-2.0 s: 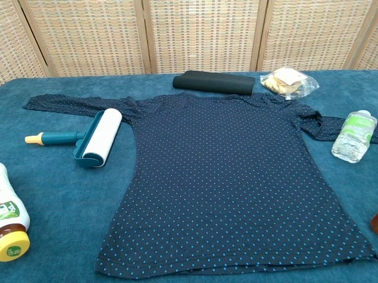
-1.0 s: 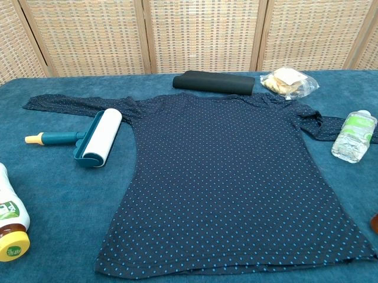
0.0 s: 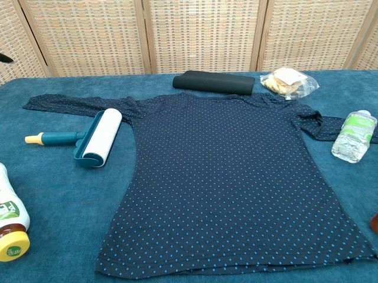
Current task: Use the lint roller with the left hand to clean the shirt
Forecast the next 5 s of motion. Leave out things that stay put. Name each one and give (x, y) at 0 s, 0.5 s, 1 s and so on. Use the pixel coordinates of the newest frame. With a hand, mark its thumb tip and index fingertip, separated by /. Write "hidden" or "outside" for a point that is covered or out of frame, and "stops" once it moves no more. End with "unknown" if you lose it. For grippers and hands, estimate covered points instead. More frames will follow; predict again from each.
teal lint roller with white roll: (90, 138) (90, 138) (90, 138) (90, 138) (90, 138) (90, 138) (89, 135) (83, 125) (76, 119) (80, 118) (100, 122)
left robot hand: (0, 94)/(12, 61) (23, 122)/(35, 101) (36, 131)/(46, 114) (46, 140)/(56, 121) (52, 149)/(59, 130) (54, 148)/(60, 133) (53, 144)/(58, 130) (45, 132)/(51, 118) (36, 124)/(42, 111) (38, 123)/(44, 109) (59, 123)/(66, 110)

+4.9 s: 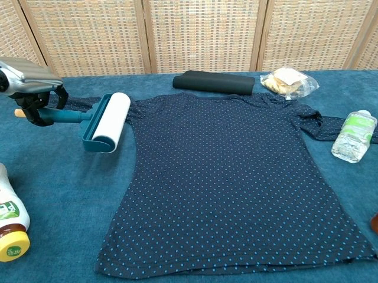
teal lint roller with white roll: (94, 121) (125, 126) (142, 137) (154, 144) (173, 150) (174, 151) (146, 149) (135, 149) (165, 154) (184, 156) (152, 142)
left robot hand: (53, 123)/(59, 110) (86, 124)/(93, 112) (103, 131)/(110, 119) (115, 138)/(122, 125) (134, 143)/(141, 129) (135, 146)/(142, 132) (107, 145)/(114, 131) (96, 146)/(103, 132) (125, 152)/(132, 138) (142, 154)/(149, 139) (112, 140)/(119, 126)

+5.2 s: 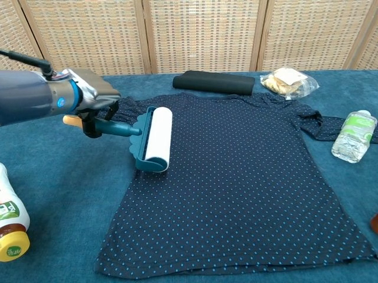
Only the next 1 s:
teal lint roller with white roll: (139, 136) (122, 130) (105, 146)
left robot hand: (100, 135)/(106, 121) (84, 130)/(90, 116) (61, 150)/(97, 105)

